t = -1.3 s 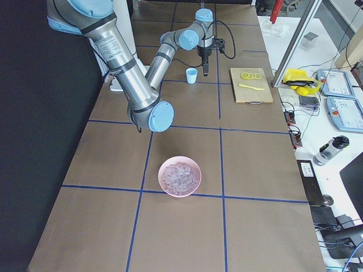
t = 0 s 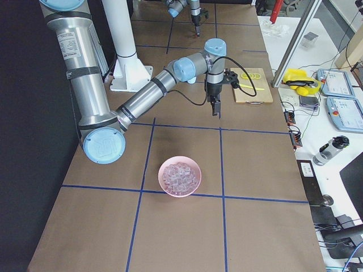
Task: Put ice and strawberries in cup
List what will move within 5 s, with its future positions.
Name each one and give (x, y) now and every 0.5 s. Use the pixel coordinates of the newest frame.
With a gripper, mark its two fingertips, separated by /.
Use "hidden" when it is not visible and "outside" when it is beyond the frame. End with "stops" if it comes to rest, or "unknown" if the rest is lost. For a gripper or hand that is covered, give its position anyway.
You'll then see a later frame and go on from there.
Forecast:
red strawberry: (198, 35) (198, 35) (198, 35) (198, 37) (197, 39) (197, 50) (196, 63) (195, 69) (195, 70) hidden hidden
robot's left gripper: (196, 31)/(197, 37) (195, 33)/(196, 37) (196, 34)/(196, 37) (196, 33)/(196, 34) (197, 36)/(198, 38) (189, 50)/(190, 52) (193, 65)/(194, 67) (194, 69)/(195, 72) (193, 69)/(193, 71) (189, 69)/(190, 72) (187, 64)/(190, 71)
robot's right gripper: (210, 102)/(215, 115) (210, 103)/(214, 116) (209, 103)/(213, 116) (209, 104)/(213, 118) (208, 109)/(212, 123) (211, 127)/(215, 142) (205, 143)/(210, 161) (203, 147)/(208, 164) stops

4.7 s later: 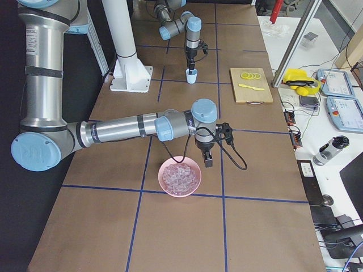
robot's left gripper: (187, 68)/(189, 73) (190, 59)/(192, 67) (198, 43)/(198, 51) (206, 27)/(205, 35) (212, 11)/(209, 17) (211, 0)/(209, 6) outside outside outside stops
robot's right gripper: (203, 147)/(207, 164) (203, 152)/(207, 170) (203, 166)/(205, 185) (205, 171)/(207, 191) (207, 168)/(208, 188) (203, 163)/(202, 183) stops

